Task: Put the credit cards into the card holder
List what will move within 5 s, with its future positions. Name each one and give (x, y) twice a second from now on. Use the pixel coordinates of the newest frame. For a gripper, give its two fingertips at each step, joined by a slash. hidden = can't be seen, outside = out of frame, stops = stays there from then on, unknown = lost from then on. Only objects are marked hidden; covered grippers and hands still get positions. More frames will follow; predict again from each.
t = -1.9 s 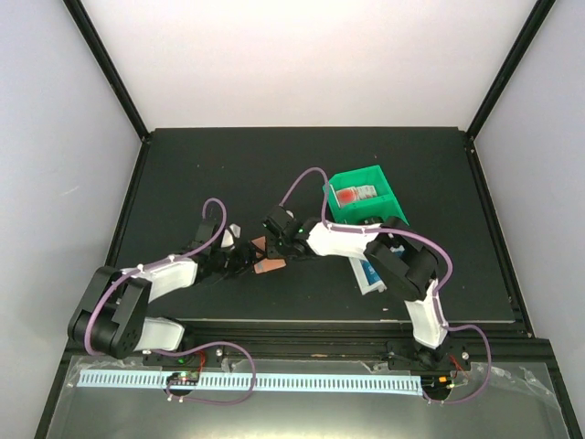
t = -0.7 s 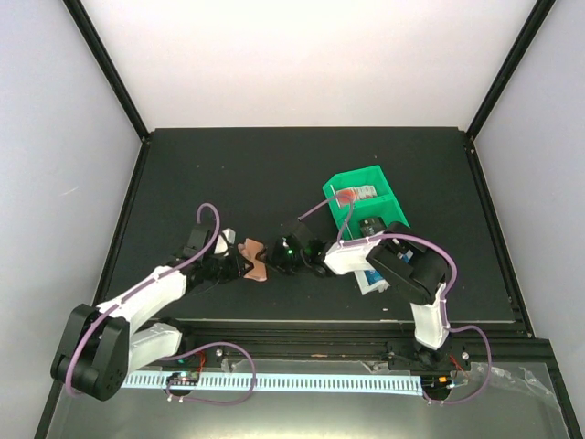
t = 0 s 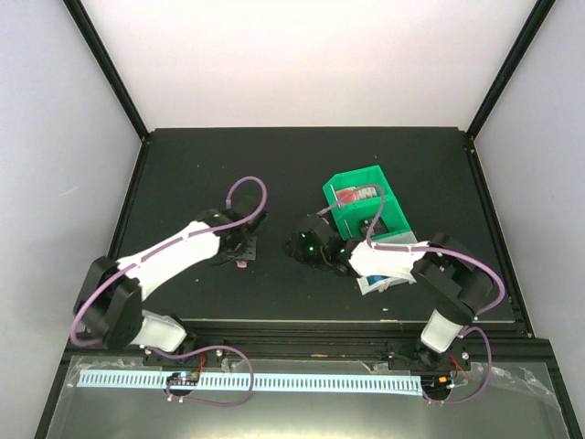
salmon-pink card holder: (245, 253) (261, 259) (268, 261) (269, 260) (268, 258) (269, 257) (269, 258) (277, 259) stops
robot's left gripper: (237, 251)/(242, 251) (254, 257)/(263, 260) (282, 256)/(302, 263) (244, 262)/(264, 260) (249, 263)/(264, 260) (251, 264)/(265, 260) (255, 267)/(268, 263) (268, 275)/(281, 269) (254, 264)/(269, 258) (255, 268)/(269, 262) (255, 269)/(269, 262)
robot's right gripper: (284, 245)/(298, 252) (320, 248)/(334, 255) (329, 249)/(344, 257) (288, 256)/(308, 255) (279, 264)/(298, 258) (293, 246)/(310, 245) (277, 253)/(294, 253) (290, 251)/(307, 250) (277, 248)/(291, 242) (279, 245)/(288, 241) (283, 247)/(289, 244)

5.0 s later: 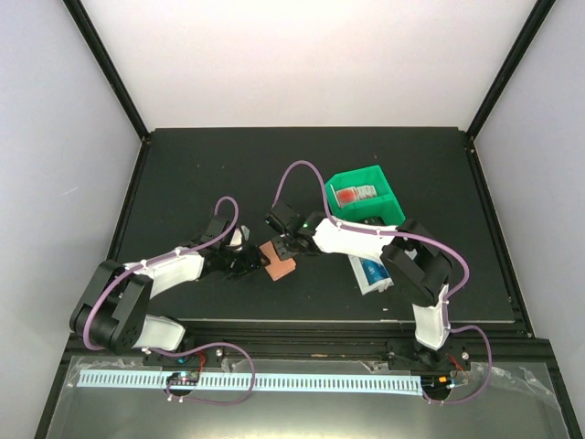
robot's right gripper: (284, 246)/(289, 244) (284, 245)/(284, 245) (279, 251)/(279, 251) (276, 252)/(276, 252) (277, 253)/(277, 253) (277, 253)/(277, 253) (276, 253)/(276, 253) (274, 256)/(274, 256) stops

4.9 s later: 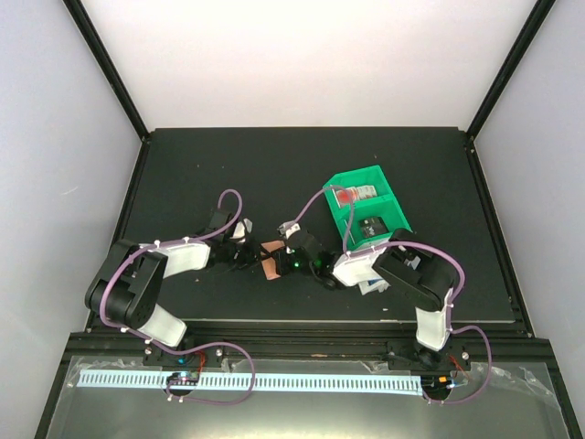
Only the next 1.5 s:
robot's left gripper: (263, 261)/(269, 257) (258, 257)/(269, 252) (228, 239)/(254, 232) (173, 217)/(208, 216)
robot's right gripper: (274, 259)/(274, 259) (278, 256)/(284, 255) (295, 229)/(320, 226) (370, 208)/(410, 207)

